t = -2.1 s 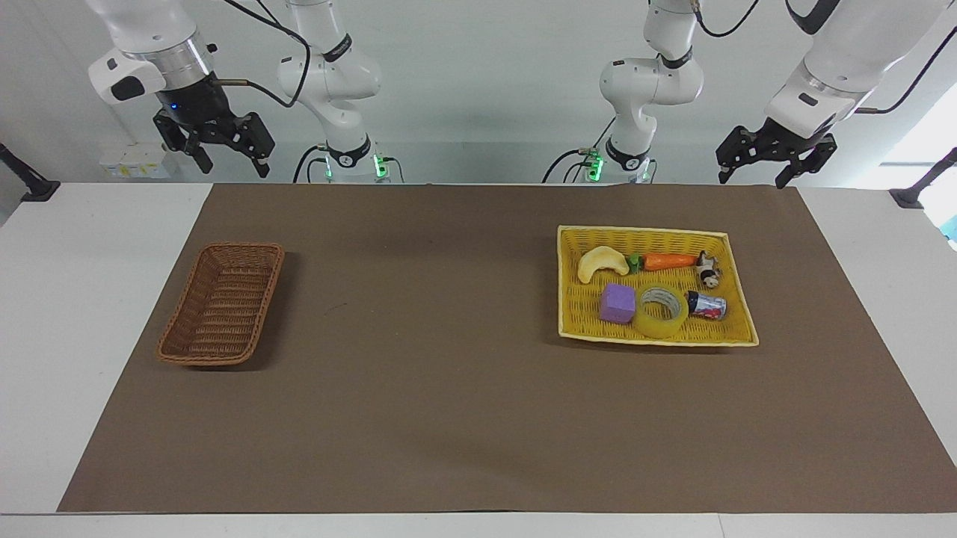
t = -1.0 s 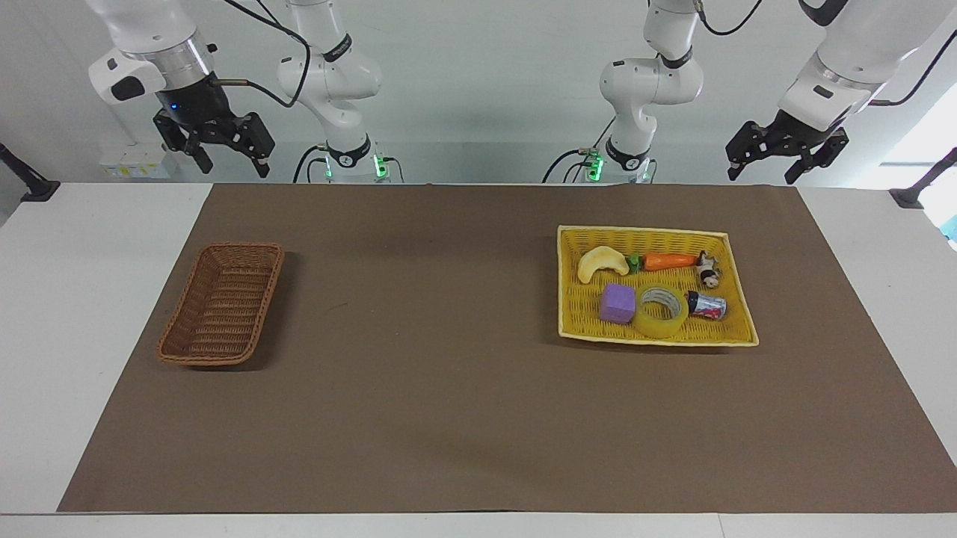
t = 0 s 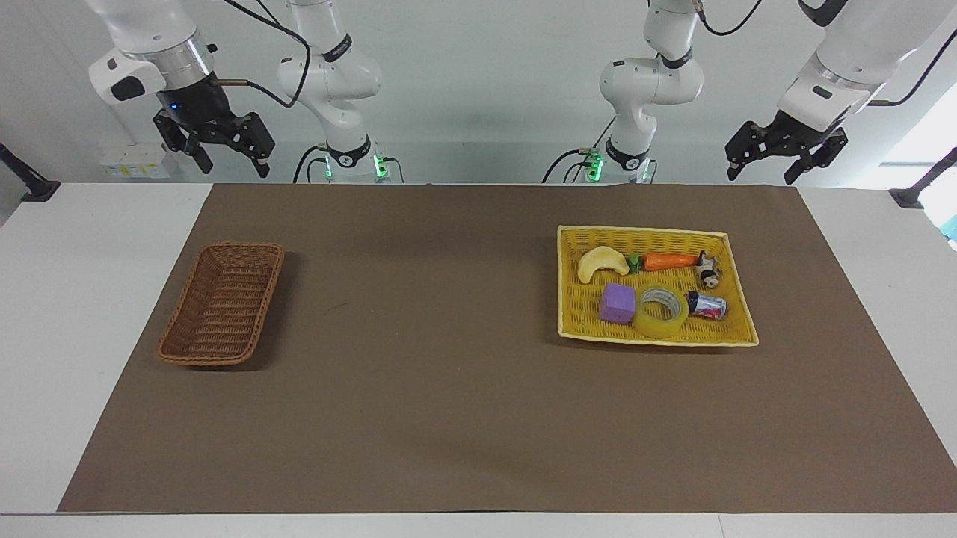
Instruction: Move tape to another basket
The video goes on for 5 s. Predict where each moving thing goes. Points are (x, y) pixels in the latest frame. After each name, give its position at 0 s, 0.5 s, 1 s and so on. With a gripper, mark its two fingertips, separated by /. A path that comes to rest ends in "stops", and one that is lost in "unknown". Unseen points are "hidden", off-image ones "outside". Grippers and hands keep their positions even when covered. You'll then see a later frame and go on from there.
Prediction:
yellow tape roll: (659, 311) (659, 311) (659, 311) (659, 311) (659, 311) (659, 311) (659, 311) (659, 311) (659, 307) (657, 298) (666, 288)
robot's left gripper: (734, 176)/(787, 179) (733, 176)/(787, 179) (734, 176)/(787, 179) (728, 193)/(779, 196) (707, 244)/(754, 247) (693, 276)/(730, 279) (673, 306)/(708, 311) (667, 310)/(700, 315) (659, 307)/(688, 315) (667, 311)/(677, 314) (680, 302)/(690, 305)

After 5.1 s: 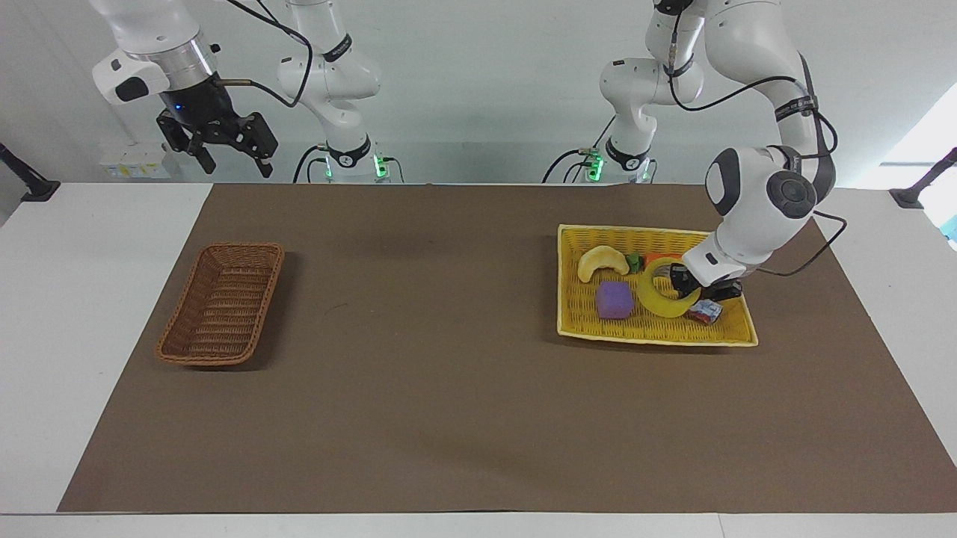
yellow tape roll: (667, 287) (683, 266) (634, 256) (563, 245) (505, 229) (477, 222) (465, 221) (462, 223) (454, 227) (425, 233) (346, 244)
robot's left gripper: (682, 300)/(692, 303) (699, 278)/(709, 280) (651, 267)/(661, 267) (576, 250)/(586, 249) (514, 238)/(524, 238) (482, 225)/(492, 226) (476, 226)/(486, 227) (476, 231)/(485, 231) (474, 228)/(494, 229) (503, 214)/(542, 213) (597, 247)/(634, 241)
robot's right gripper: (214, 170)/(267, 173) (257, 183)/(307, 177) (356, 217)/(404, 204) (420, 230)/(461, 216) (447, 240)/(485, 224) (445, 243)/(482, 222) (432, 239)/(466, 216) (434, 234)/(461, 216) (444, 233)/(449, 230) (436, 237)/(436, 237) (326, 254)/(326, 254)

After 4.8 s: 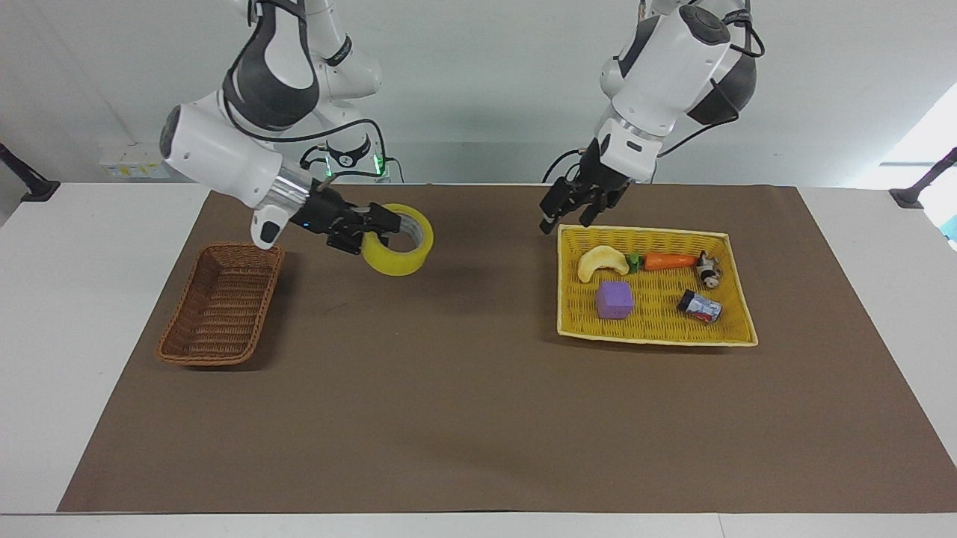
yellow tape roll: (396, 239) (288, 250) (229, 267) (222, 285) (226, 293) (227, 296) (226, 300) (222, 309) stops
robot's left gripper: (549, 232)/(585, 225) (653, 259)/(694, 256) (698, 236)/(746, 238) (712, 196)/(761, 197) (722, 183)/(773, 184) stops
robot's right gripper: (389, 247)/(389, 247) (266, 258)/(266, 258) (224, 272)/(224, 272) (220, 294)/(220, 294) (226, 298)/(226, 298) (227, 302)/(231, 300) (213, 304)/(235, 295) (188, 311)/(217, 299) (163, 312)/(207, 301) (186, 287)/(237, 287) (219, 238)/(270, 244)

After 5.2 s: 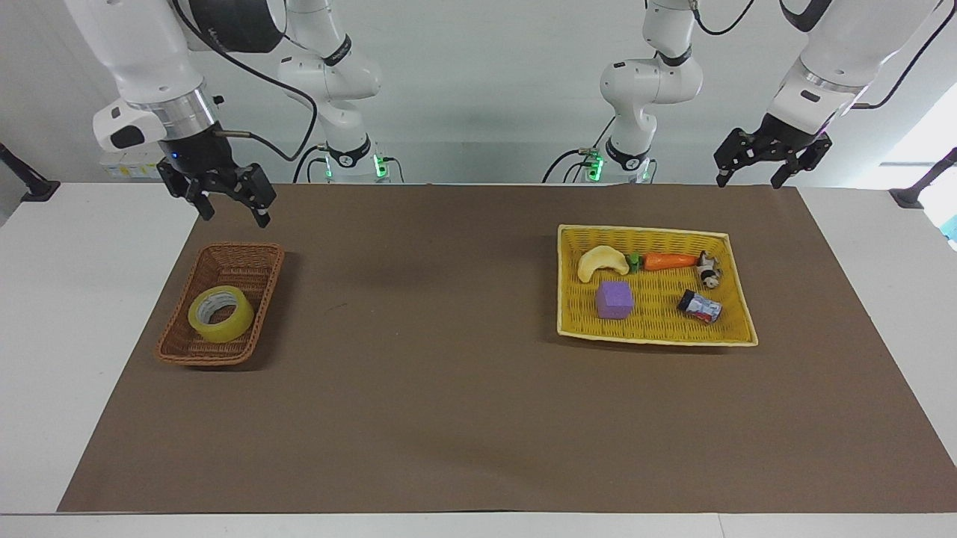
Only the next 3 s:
robot's right gripper: (212, 218)/(264, 225) (204, 172)/(258, 179) (219, 169)/(272, 176) (223, 163)/(277, 167) stops

